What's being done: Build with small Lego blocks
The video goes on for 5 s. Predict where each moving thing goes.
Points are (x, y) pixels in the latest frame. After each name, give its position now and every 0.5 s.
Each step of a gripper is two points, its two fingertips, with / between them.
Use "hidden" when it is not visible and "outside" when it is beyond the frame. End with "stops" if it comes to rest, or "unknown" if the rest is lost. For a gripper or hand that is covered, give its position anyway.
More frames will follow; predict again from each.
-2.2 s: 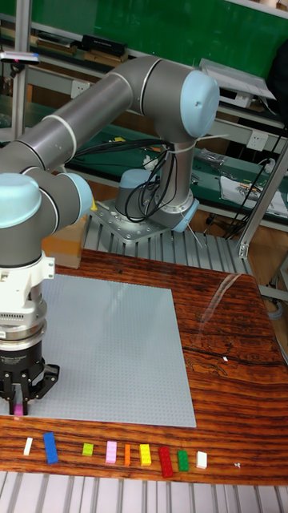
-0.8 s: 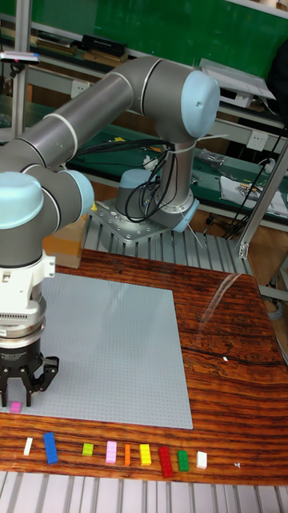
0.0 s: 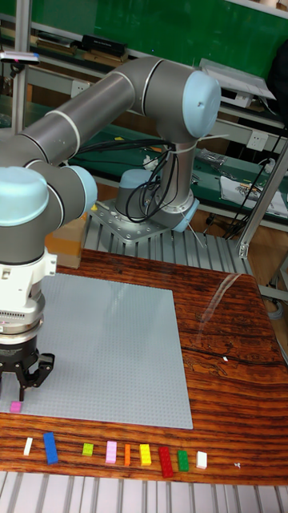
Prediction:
black two-finger gripper: (0, 399)/(22, 400) (2, 402)/(17, 403) (3, 405)/(13, 406) (5, 407)/(10, 408) (6, 407)/(11, 408) (7, 407)/(12, 408) (9, 407)/(13, 408) (10, 407)/(14, 409) stops

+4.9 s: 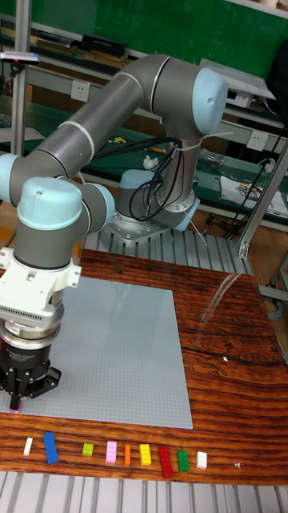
black two-finger gripper: (12, 409)/(17, 410) (10, 405)/(15, 406) (9, 401)/(13, 402) (11, 400)/(16, 401) (21, 405)/(25, 406) (22, 419)/(26, 420) (23, 434)/(27, 435) (15, 438)/(38, 441) (5, 438)/(47, 444) (2, 442)/(42, 448) (1, 445)/(39, 451)

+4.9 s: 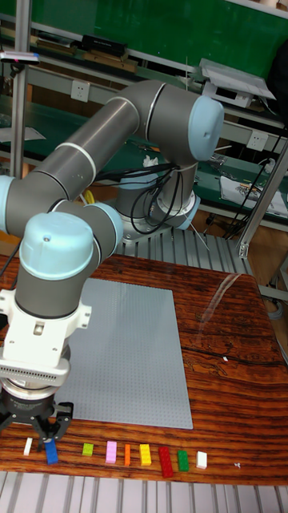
thin white Lego brick: (28, 446) (28, 446) (28, 446) (28, 446) (27, 446) (26, 446) (26, 446) (25, 446) (24, 446) (23, 445) (23, 442)
black two-finger gripper: (0, 445)/(39, 451) (3, 446)/(38, 452) (6, 447)/(36, 453) (9, 448)/(34, 454) (12, 448)/(32, 453) (14, 448)/(30, 453) (17, 449)/(30, 453) (19, 450)/(31, 453) (18, 450)/(29, 453) (17, 450)/(27, 452) (17, 447)/(27, 449)

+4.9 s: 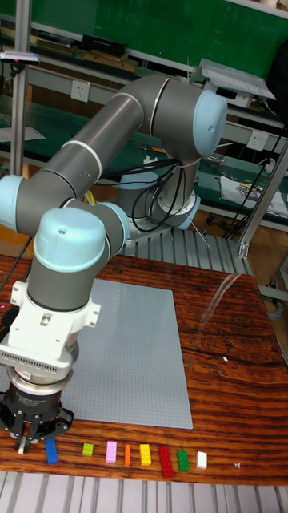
thin white Lego brick: (22, 445) (24, 430) (27, 416) (29, 404) (29, 405) (29, 405) (29, 404) (29, 403) (28, 405) stops
black two-finger gripper: (17, 449)/(26, 452) (19, 435)/(28, 438) (21, 421)/(31, 423) (23, 409)/(32, 411) (24, 410)/(33, 411) (24, 410)/(33, 411) (24, 408)/(33, 410) (24, 408)/(33, 409) (23, 409)/(32, 411) stops

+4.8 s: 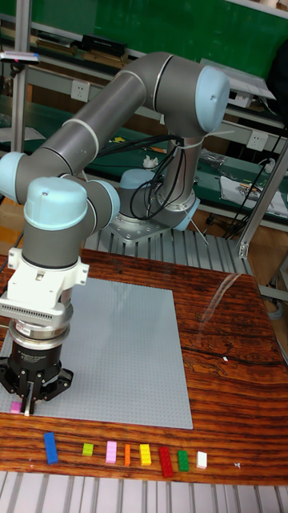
thin white Lego brick: (28, 407) (29, 404) (30, 400) (31, 397) stops
black two-finger gripper: (22, 412)/(32, 413) (23, 409)/(32, 410) (24, 406)/(33, 407) (25, 403)/(34, 404) stops

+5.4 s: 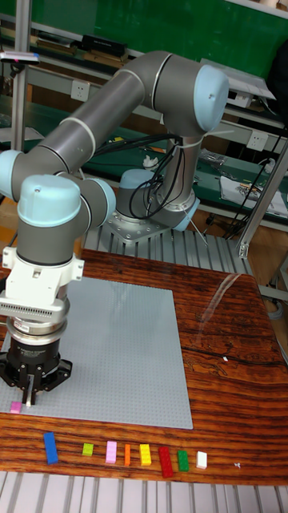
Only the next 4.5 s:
black two-finger gripper: (24, 403)/(33, 404) (23, 405)/(35, 407) (22, 405)/(37, 407) (21, 404)/(40, 406) (18, 401)/(34, 403) (18, 398)/(30, 400) (20, 396)/(29, 398) (21, 397)/(26, 398) (20, 399)/(25, 400) (20, 401)/(24, 402)

